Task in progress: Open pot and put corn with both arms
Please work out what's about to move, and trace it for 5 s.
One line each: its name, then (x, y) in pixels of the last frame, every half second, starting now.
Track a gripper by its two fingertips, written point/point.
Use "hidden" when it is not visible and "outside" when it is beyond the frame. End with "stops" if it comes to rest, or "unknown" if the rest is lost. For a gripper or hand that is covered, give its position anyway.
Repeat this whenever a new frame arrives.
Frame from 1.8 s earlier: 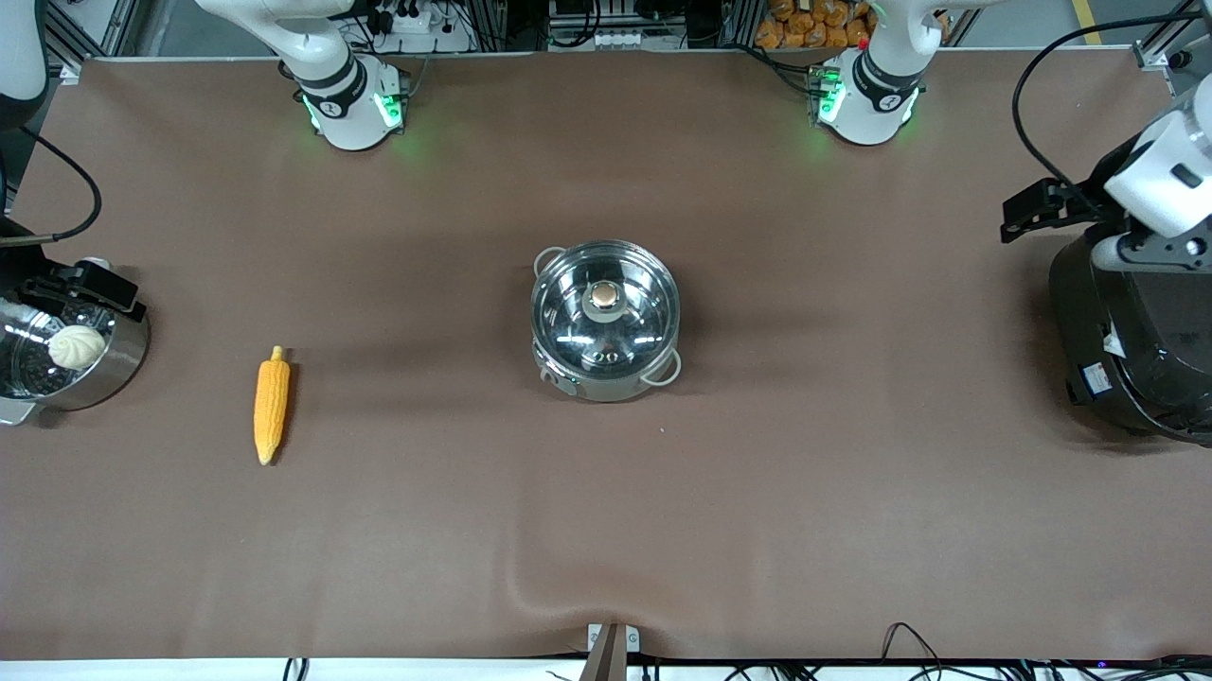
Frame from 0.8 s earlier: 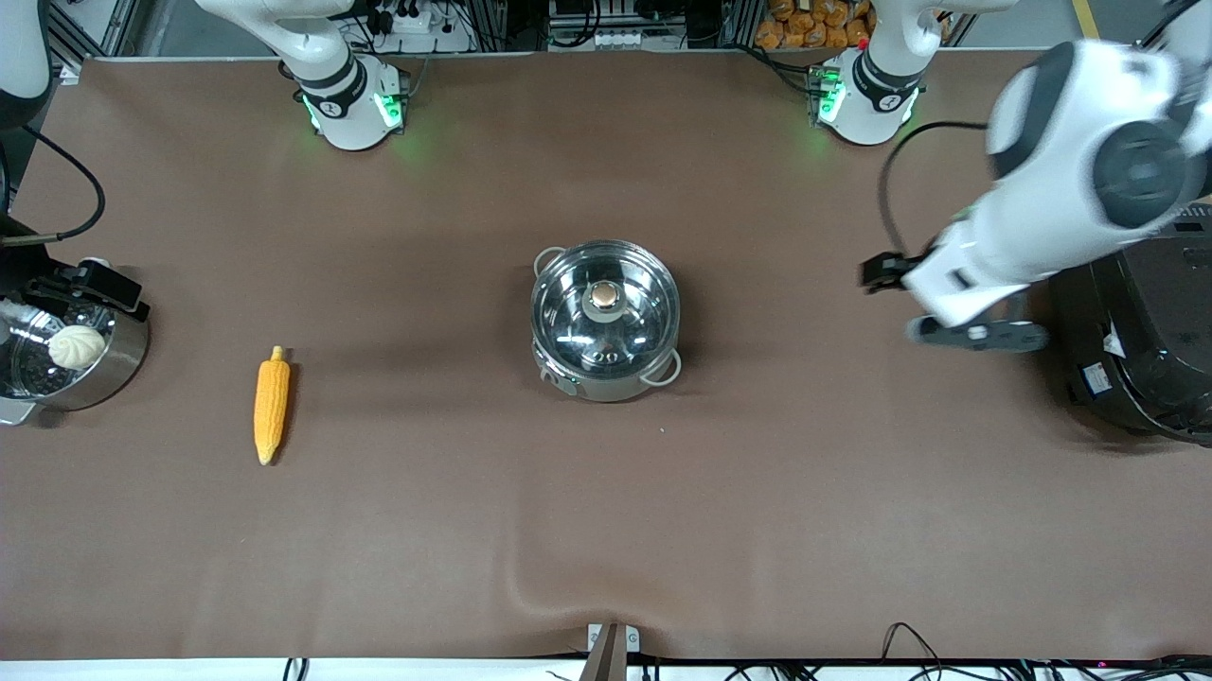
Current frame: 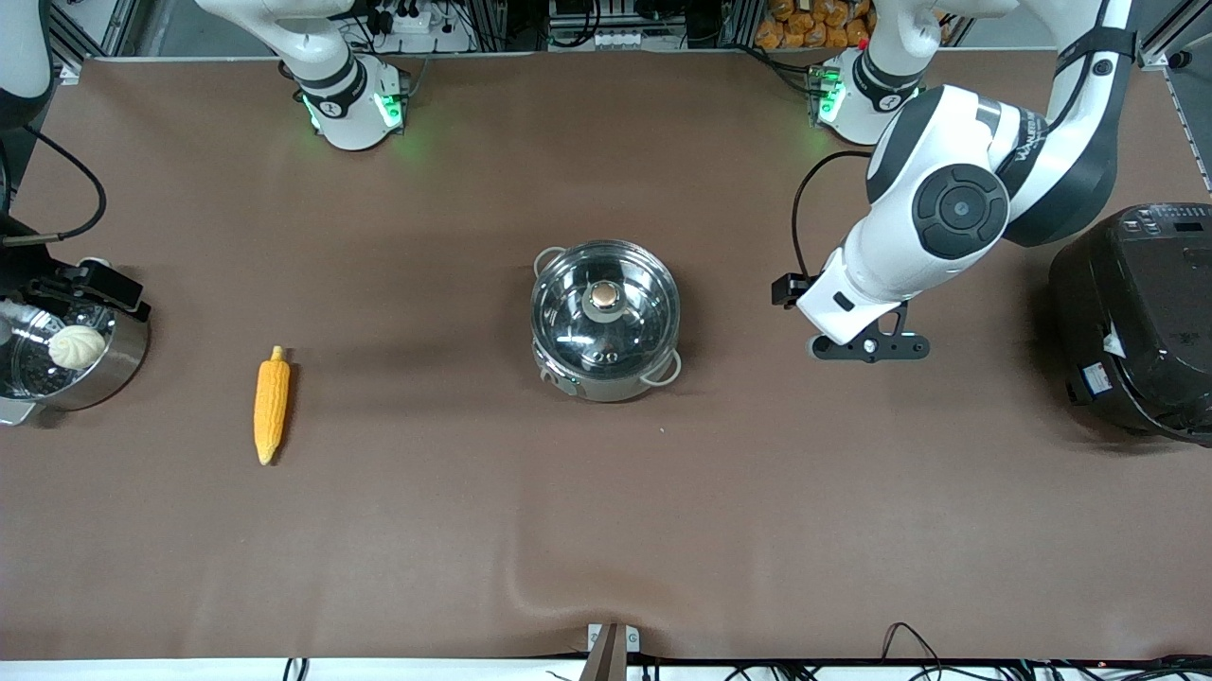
yellow corn cob: (271, 407) (271, 407) (271, 407) (271, 407) (271, 407) (271, 407) (271, 407) (271, 407) (272, 402) (278, 387) (328, 358)
glass pot lid with knob: (604, 308) (604, 308) (604, 308) (604, 308) (604, 308) (604, 308) (604, 308) (604, 308) (606, 312) (611, 323) (666, 361)
robot's left gripper: (788, 303)/(853, 303) (776, 303)/(841, 303) (683, 302)/(745, 294) (602, 290)/(659, 282) (588, 283)/(644, 276) (573, 288)/(629, 284) (574, 291)/(629, 289) (574, 293)/(629, 291) (588, 299)/(616, 297) (586, 302)/(616, 299) (636, 347)/(667, 339)
robot's right gripper: (70, 310)/(143, 315) (77, 317)/(150, 322) (113, 353)/(180, 359) (191, 406)/(248, 410) (212, 408)/(267, 408) (223, 405)/(275, 401) (234, 410)/(284, 403) (248, 409)/(281, 404) (256, 408)/(274, 406) (249, 399)/(269, 398) (317, 359)/(338, 358)

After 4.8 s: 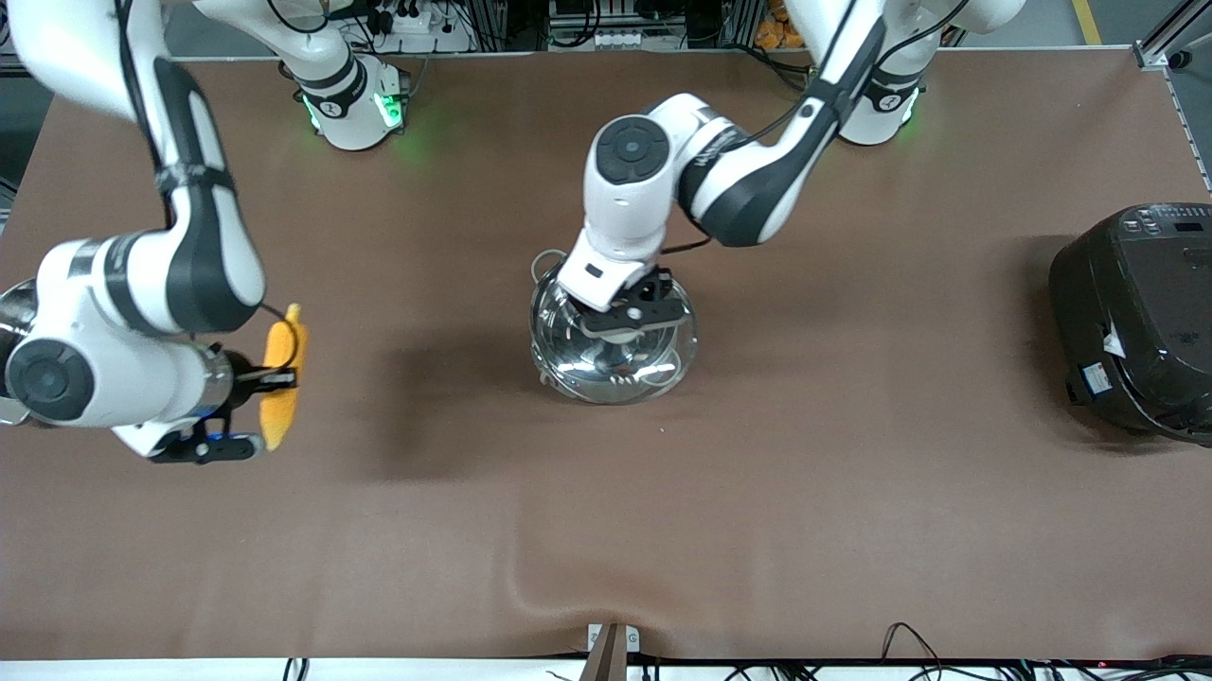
yellow corn cob: (280, 378) (384, 336) (508, 295) (581, 305) (593, 313) (597, 320) stops
glass pot lid with knob: (614, 329) (726, 395) (831, 420) (833, 396) (833, 383) (839, 379) (839, 383) (839, 390) stops
robot's left gripper: (600, 318)/(631, 314) (708, 387)/(736, 373) (824, 420)/(849, 402) (822, 397)/(849, 386) (825, 374)/(852, 368) (833, 372)/(859, 367) (832, 378)/(858, 373) (834, 384)/(859, 378) (828, 383)/(854, 378) (824, 386)/(859, 379) (836, 384)/(888, 374)
robot's right gripper: (272, 379)/(293, 378) (371, 335)/(393, 333) (500, 292)/(522, 292) (573, 298)/(593, 300) (583, 305)/(602, 307) (580, 311)/(618, 316) (569, 310)/(625, 318) (428, 308)/(494, 326) (218, 289)/(296, 299) (50, 285)/(126, 295) (61, 284)/(135, 290)

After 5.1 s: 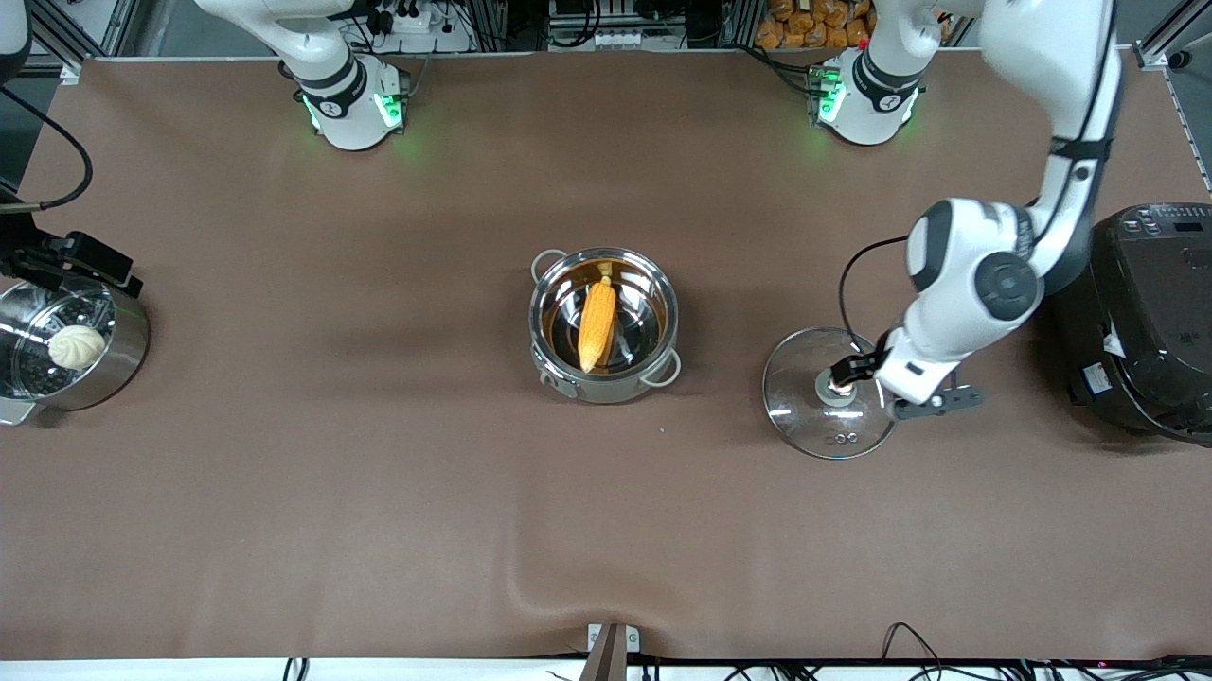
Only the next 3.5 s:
robot's left gripper: (845, 382)/(896, 372) (907, 337)/(967, 326) (977, 309)/(1041, 298) (995, 281)/(1063, 273) (1015, 256)/(1086, 247) (1040, 231)/(1116, 224) (1068, 215)/(1150, 216) (1056, 223)/(1139, 226)
robot's right gripper: (62, 285)/(135, 291) (59, 271)/(135, 276) (64, 251)/(140, 256) (60, 237)/(137, 242) (77, 233)/(151, 237) stops

